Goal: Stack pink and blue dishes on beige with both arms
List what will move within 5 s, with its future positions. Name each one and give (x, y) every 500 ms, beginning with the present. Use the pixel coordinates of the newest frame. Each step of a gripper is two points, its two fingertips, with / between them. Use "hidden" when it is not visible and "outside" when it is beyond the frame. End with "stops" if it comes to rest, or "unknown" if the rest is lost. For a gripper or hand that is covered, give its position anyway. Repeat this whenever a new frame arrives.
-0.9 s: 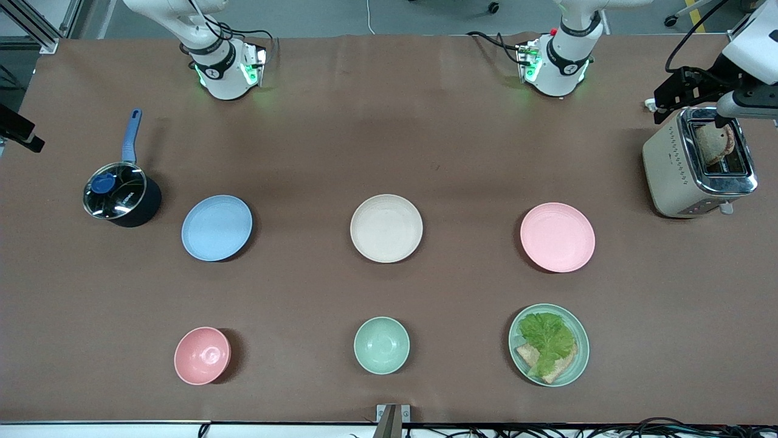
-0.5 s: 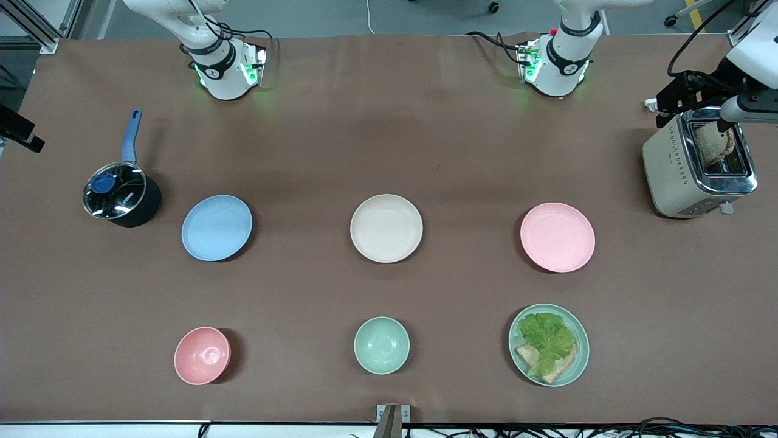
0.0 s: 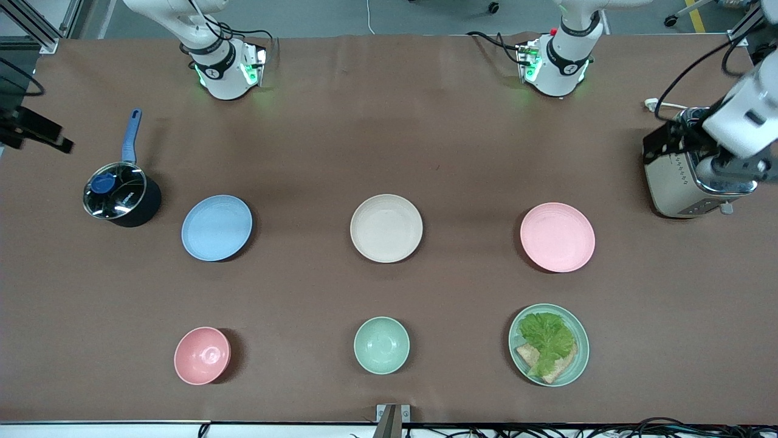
pink plate: (557, 237) (557, 237) (557, 237) (557, 237) (556, 238) (549, 241) (462, 219) (407, 213) (393, 220) (388, 225) (388, 225)
blue plate: (216, 227) (216, 227) (216, 227) (216, 227) (216, 227) (216, 227) (213, 227) (202, 230) (228, 235) (292, 237) (348, 227)
robot's left gripper: (646, 161)/(698, 165) (610, 223)/(650, 225) (587, 233)/(618, 234) (580, 238)/(602, 238) (588, 238)/(599, 238) (589, 242)/(591, 242) (503, 213)/(505, 213) (436, 208)/(438, 208) (425, 217)/(426, 217) (415, 230)/(437, 229) (492, 251)/(533, 242)
robot's right gripper: (24, 145)/(70, 149) (116, 210)/(148, 206) (147, 232)/(171, 219) (167, 239)/(184, 228) (179, 236)/(191, 230) (185, 233)/(192, 229) (187, 234)/(188, 234) (162, 231)/(163, 231) (193, 237)/(195, 237) (255, 232)/(257, 233) (313, 220)/(314, 220)

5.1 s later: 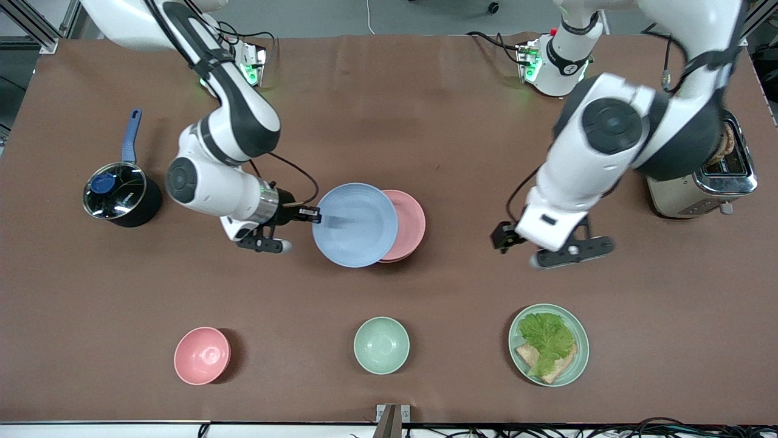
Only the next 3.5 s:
blue plate: (355, 225) (385, 221) stops
robot's left gripper: (503, 249)/(546, 240) (586, 213)/(640, 206) (649, 158)/(706, 155) (653, 144)/(709, 142) (650, 143)/(705, 142) (650, 143)/(706, 141) (656, 142)/(712, 140) (658, 143)/(714, 140)
robot's right gripper: (318, 219)/(319, 219) (350, 216)/(352, 216) (355, 215)/(356, 215) (351, 216)/(362, 217) (283, 226)/(314, 227) (123, 203)/(162, 213) (36, 154)/(85, 162) (10, 140)/(60, 148)

